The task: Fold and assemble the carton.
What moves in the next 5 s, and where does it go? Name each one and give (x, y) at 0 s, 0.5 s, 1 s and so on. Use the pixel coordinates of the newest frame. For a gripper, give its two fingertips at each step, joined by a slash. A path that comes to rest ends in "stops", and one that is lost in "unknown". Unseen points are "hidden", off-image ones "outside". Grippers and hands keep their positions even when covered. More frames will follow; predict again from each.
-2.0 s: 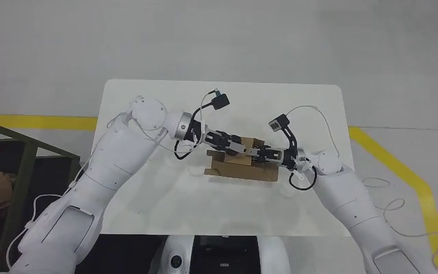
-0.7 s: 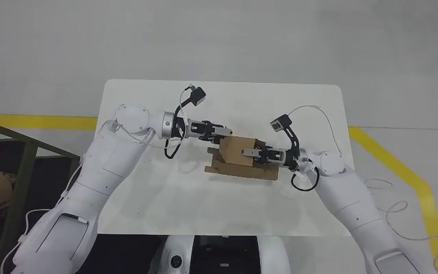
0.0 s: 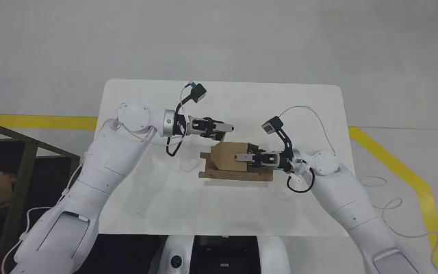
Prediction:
brown cardboard carton: (236, 162) (235, 164) (238, 159) (242, 154) (245, 146) (248, 139) (251, 134) (254, 130) (254, 125) (253, 121) (250, 125)
robot's left gripper: (225, 132)/(233, 129) (229, 133)/(237, 130) (229, 134)/(237, 132) (219, 126)/(231, 123) (225, 131)/(236, 130) (230, 133)/(239, 132) (232, 136)/(241, 135) (235, 137)/(244, 137) (239, 142)/(248, 142) (237, 138)/(246, 136) (233, 134)/(242, 132)
robot's right gripper: (235, 157)/(235, 157) (233, 157)/(233, 157) (234, 156)/(234, 156) (244, 147)/(244, 147) (247, 137)/(247, 137) (252, 129)/(251, 129) (254, 123)/(254, 123) (256, 119)/(256, 119) (257, 115)/(257, 115) (253, 118)/(253, 118) (250, 122)/(250, 122)

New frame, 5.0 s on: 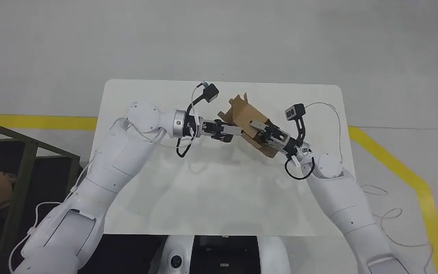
brown cardboard carton: (250, 125) (253, 129) (252, 129) (257, 130) (252, 151) (252, 155) (249, 160) (247, 166) (248, 165) (248, 165) (250, 162)
robot's left gripper: (233, 134)/(242, 132) (232, 132)/(241, 130) (233, 133)/(242, 131) (226, 132)/(234, 127) (212, 129)/(221, 122) (211, 128)/(220, 121) (211, 130)/(218, 121) (206, 139)/(209, 137) (206, 139)/(209, 136) (207, 136)/(212, 135) (195, 120)/(194, 132)
robot's right gripper: (250, 122)/(250, 122) (243, 128)/(242, 128) (241, 126)/(241, 126) (252, 126)/(252, 126) (246, 155)/(246, 155) (245, 160)/(245, 160) (241, 166)/(241, 166) (243, 170)/(243, 170) (243, 170)/(243, 170) (243, 170)/(242, 170) (245, 162)/(245, 162)

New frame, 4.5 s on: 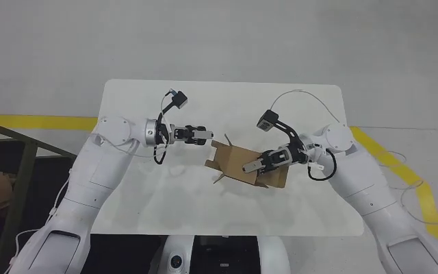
brown cardboard carton: (248, 165) (250, 162) (252, 159) (254, 157) (253, 159) stops
robot's left gripper: (207, 136)/(212, 135) (195, 120)/(194, 132) (186, 107)/(189, 135) (189, 105)/(194, 138) (200, 116)/(207, 155) (194, 115)/(197, 161) (202, 133)/(198, 180) (215, 147)/(206, 194) (226, 151)/(214, 198) (229, 154)/(215, 202) (225, 147)/(213, 195)
robot's right gripper: (243, 170)/(242, 170) (245, 162)/(245, 162) (248, 160)/(248, 160) (247, 160)/(246, 160) (248, 158)/(248, 159) (247, 163)/(247, 163) (247, 160)/(247, 161) (246, 161)/(246, 161) stops

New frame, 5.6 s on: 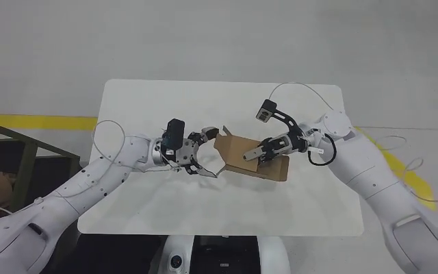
brown cardboard carton: (251, 157) (253, 153) (250, 156) (247, 159) (246, 161) (245, 162) (244, 164) (245, 160) (247, 158) (248, 156) (249, 155)
robot's left gripper: (218, 130)/(216, 179) (220, 127)/(220, 177) (214, 118)/(218, 165) (212, 115)/(217, 160) (218, 118)/(221, 165) (221, 121)/(222, 168) (225, 127)/(223, 175) (220, 128)/(217, 177) (220, 134)/(215, 185) (223, 141)/(216, 194) (229, 147)/(220, 200)
robot's right gripper: (244, 158)/(244, 158) (245, 153)/(245, 153) (243, 154)/(243, 155) (239, 161)/(239, 161) (238, 162)/(237, 162) (237, 163)/(237, 163) (236, 165)/(236, 165) (237, 162)/(237, 162) (239, 158)/(239, 158) (240, 154)/(240, 154) (241, 153)/(241, 153)

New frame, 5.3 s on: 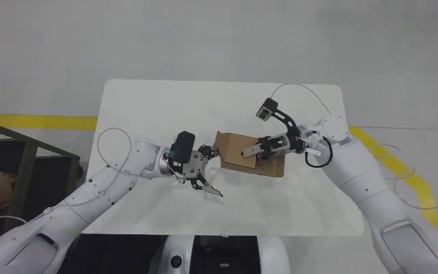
robot's left gripper: (231, 146)/(222, 198) (220, 135)/(214, 186) (212, 123)/(207, 163) (210, 136)/(205, 147) (209, 146)/(210, 160) (210, 142)/(215, 152) (205, 144)/(210, 151) (200, 143)/(207, 150) (204, 147)/(211, 154) (205, 145)/(211, 153) (207, 142)/(212, 149)

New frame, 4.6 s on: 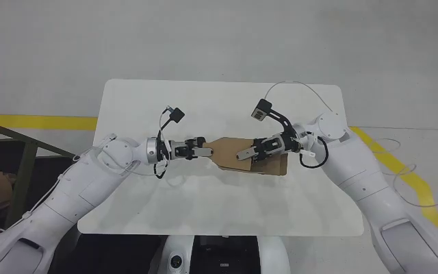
brown cardboard carton: (248, 156) (246, 155) (245, 153) stops
robot's left gripper: (206, 145)/(212, 153) (206, 141)/(212, 149) (211, 140)/(214, 150) (209, 137)/(208, 161) (210, 138)/(212, 157) (216, 137)/(219, 154) (220, 139)/(222, 156) (208, 132)/(207, 149) (208, 128)/(209, 142) (214, 132)/(215, 146) (198, 124)/(201, 135)
robot's right gripper: (236, 157)/(236, 157) (237, 156)/(236, 156) (237, 155)/(237, 155) (242, 147)/(242, 147) (239, 150)/(239, 150) (236, 153)/(236, 153) (236, 152)/(236, 152) (240, 150)/(239, 150) (235, 155)/(234, 155) (235, 153)/(235, 153) (238, 152)/(238, 152)

